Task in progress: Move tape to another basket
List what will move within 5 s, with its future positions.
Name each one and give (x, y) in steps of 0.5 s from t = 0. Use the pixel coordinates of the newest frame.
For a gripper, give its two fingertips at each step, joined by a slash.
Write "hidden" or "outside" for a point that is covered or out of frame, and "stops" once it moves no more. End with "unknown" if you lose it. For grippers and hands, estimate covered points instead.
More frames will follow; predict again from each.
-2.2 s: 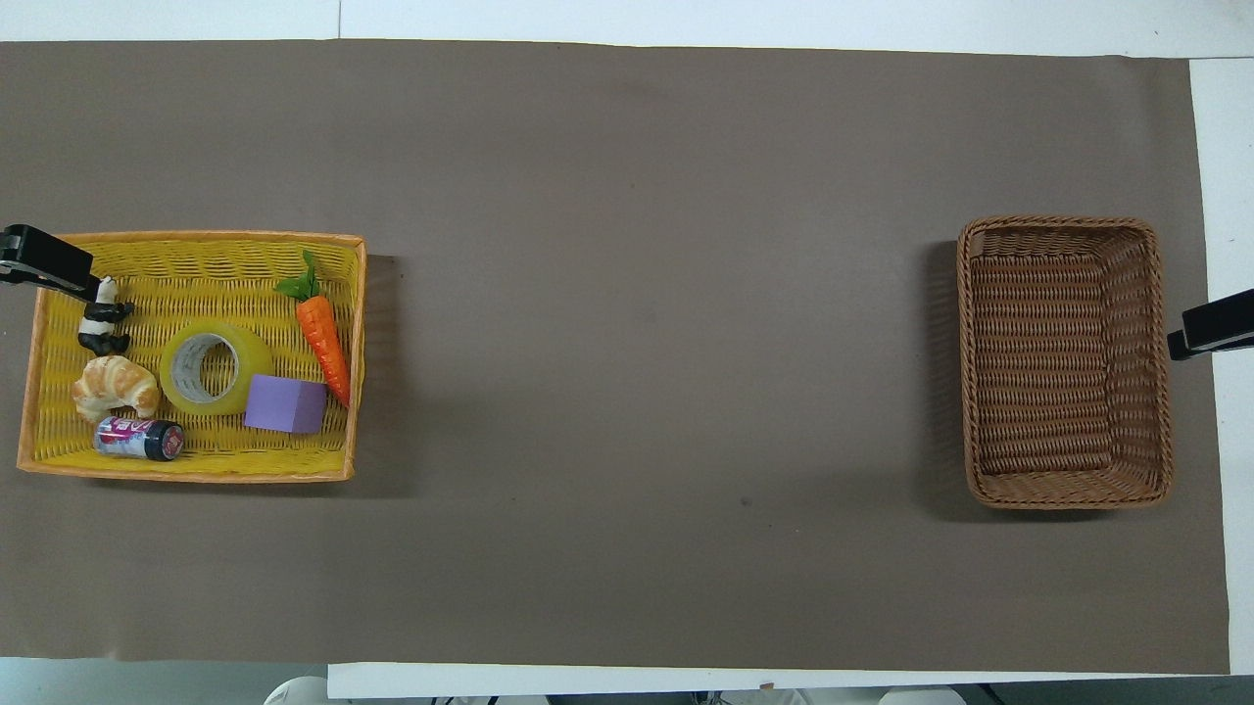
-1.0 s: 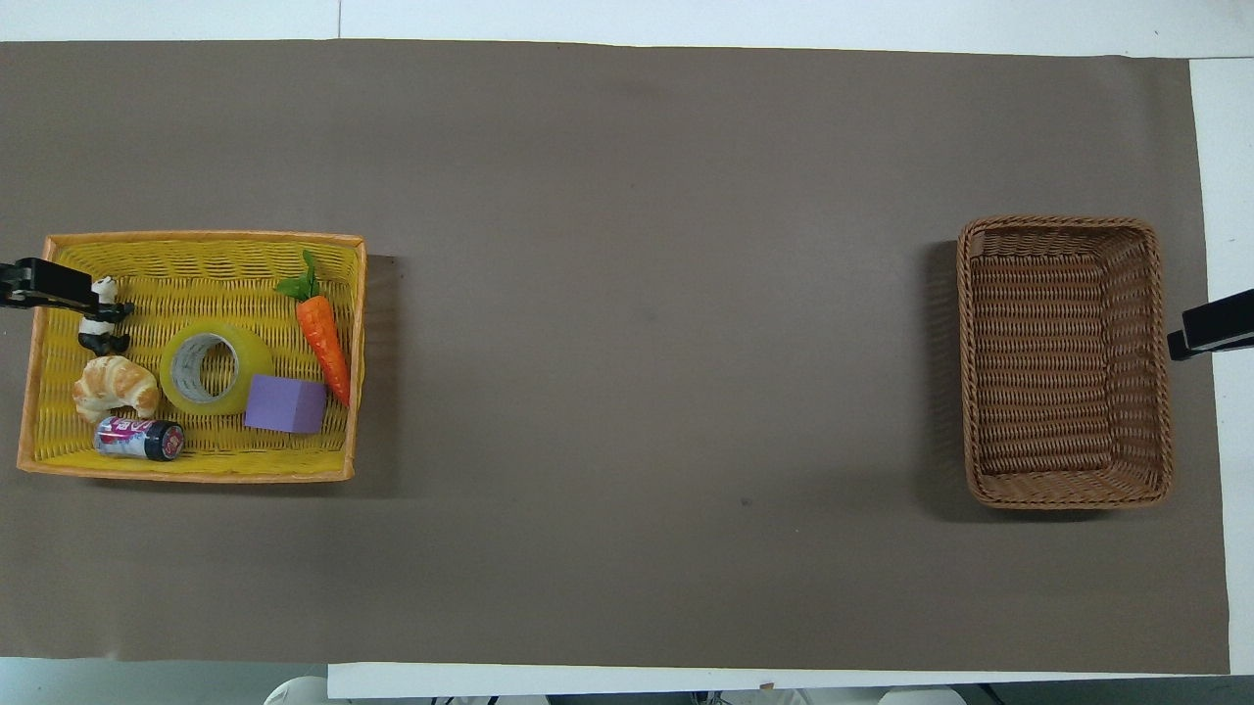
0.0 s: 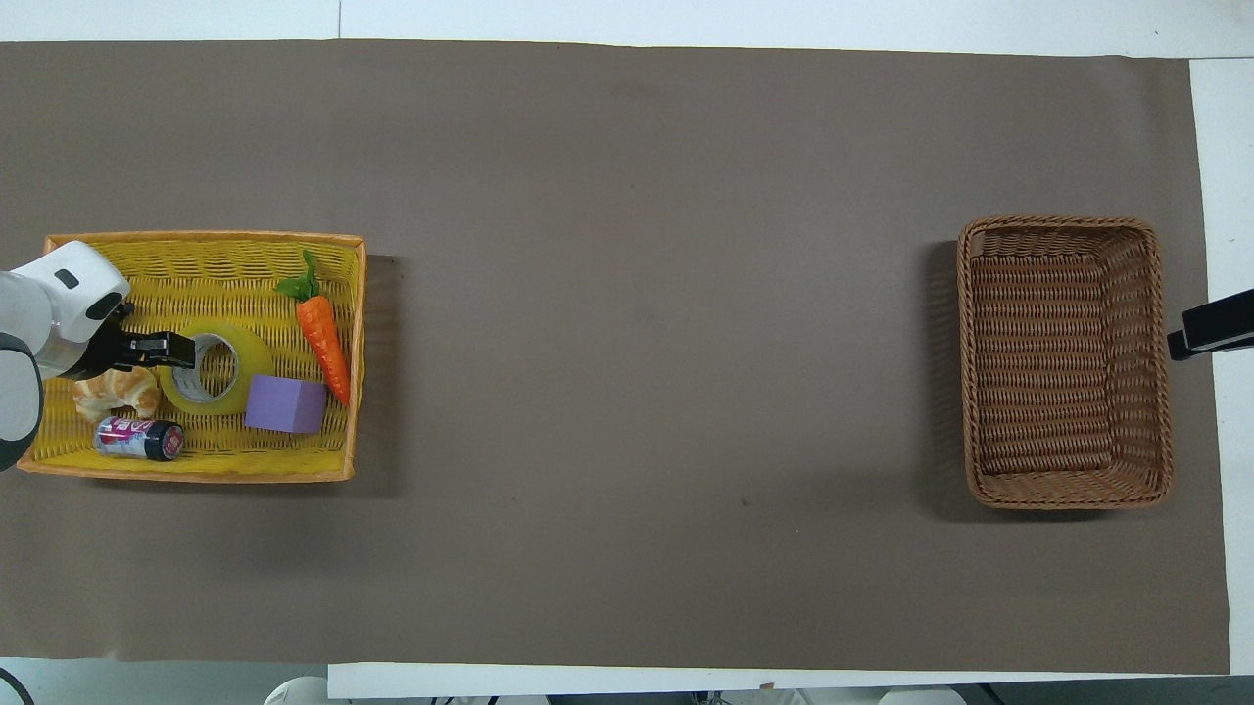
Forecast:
yellow tape roll: (216, 368) (216, 368) (218, 367) (215, 342) (293, 287) (510, 312) (565, 315) stops
robot's left gripper: (185, 356)/(126, 360) (208, 362)/(156, 365) (220, 363)/(176, 364) (199, 362)/(180, 362) (237, 280)/(217, 283) (518, 336)/(499, 343) (528, 333)/(509, 341) (538, 320)/(518, 328) stops
robot's right gripper: outside/(1178, 346) outside/(1178, 346) outside/(1178, 346) outside/(1178, 346) outside/(1178, 346) outside/(1178, 346) outside/(1164, 346) (981, 292)/(927, 291) (749, 264)/(721, 227) (663, 268)/(630, 231) (645, 297)/(610, 273)

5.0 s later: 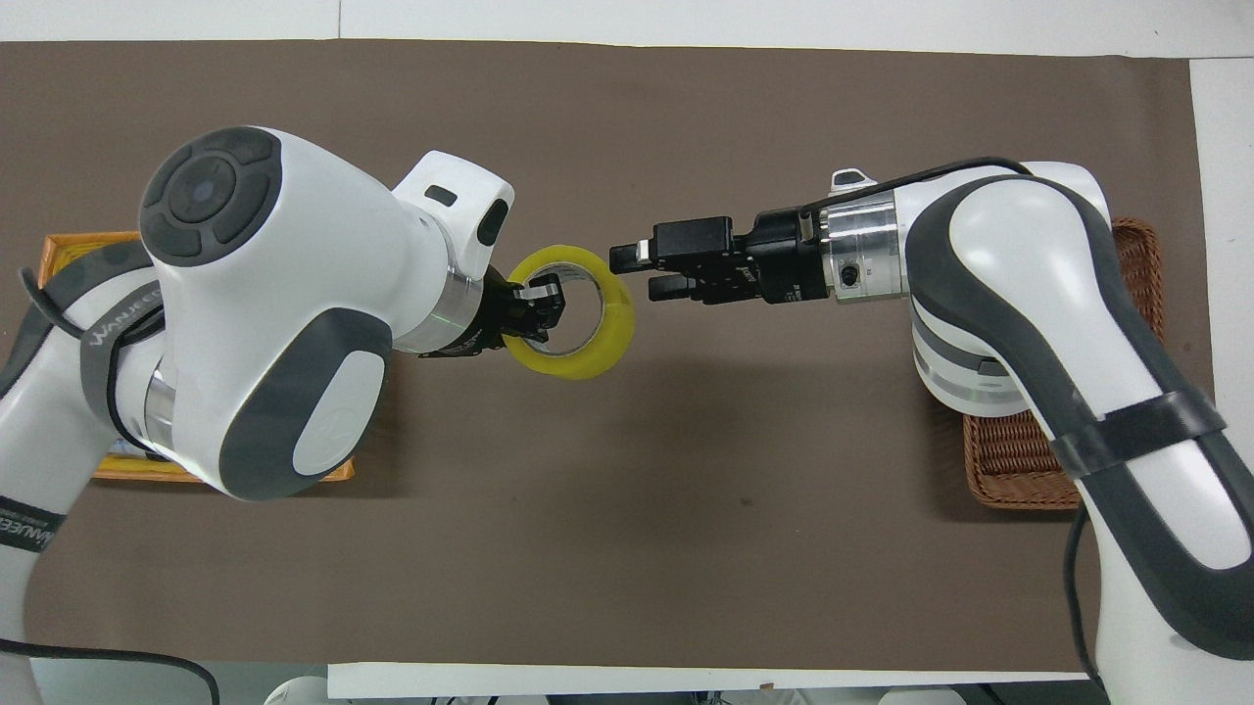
yellow tape roll: (568, 311) (568, 311) (568, 311) (568, 313) (571, 313) (665, 297) (919, 306) (1035, 342) (1061, 373) stops
robot's left gripper: (539, 329)/(519, 336) (539, 329)/(519, 336) (539, 329)/(519, 336) (540, 329)/(520, 336) (514, 298)/(437, 331) (225, 269)/(127, 293) (86, 272)/outside (80, 275)/outside (15, 285)/outside (28, 258)/outside (32, 253)/outside
robot's right gripper: (647, 295)/(612, 271) (638, 303)/(601, 281) (623, 304)/(592, 287) (614, 303)/(592, 291) (616, 306)/(594, 294) (675, 292)/(655, 280) (958, 291)/(949, 283) (1087, 342)/(1085, 339) (1078, 358)/(1075, 358) (1081, 366)/(1076, 367) (1097, 361)/(1086, 365)

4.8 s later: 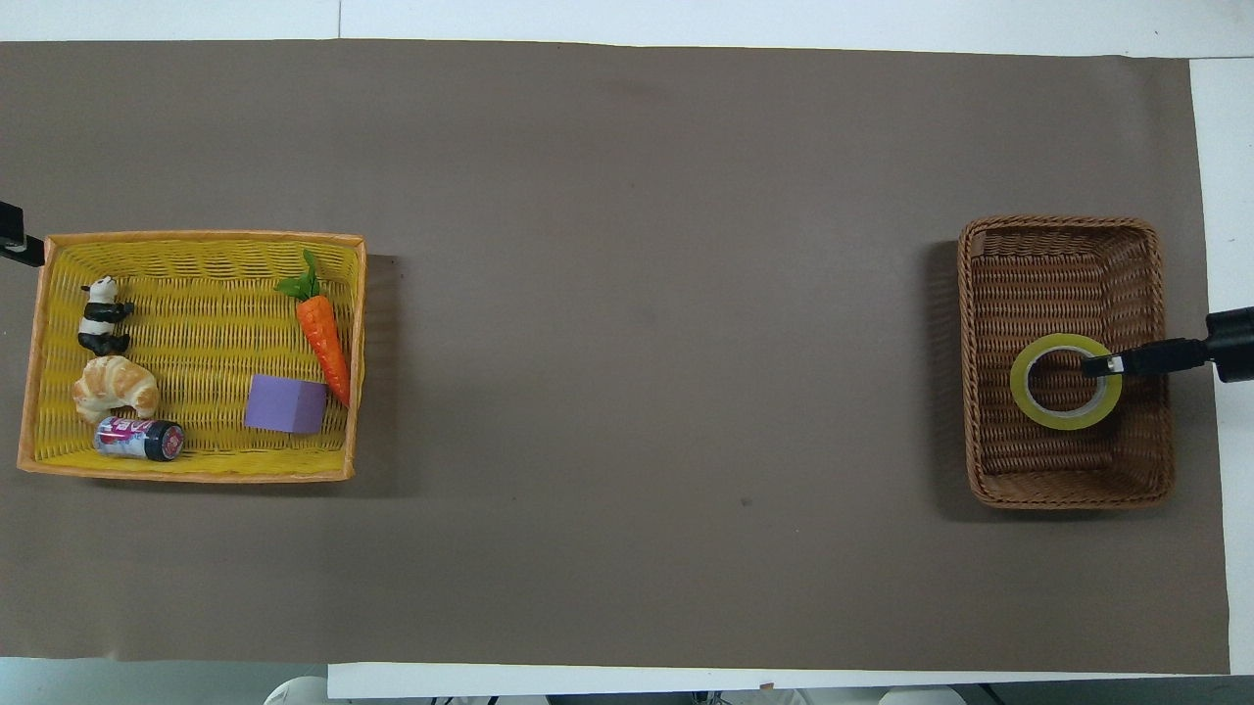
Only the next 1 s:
robot's right gripper: (1090, 363)/(1081, 366) (1130, 336)/(1104, 353) (1186, 280)/(1122, 311)

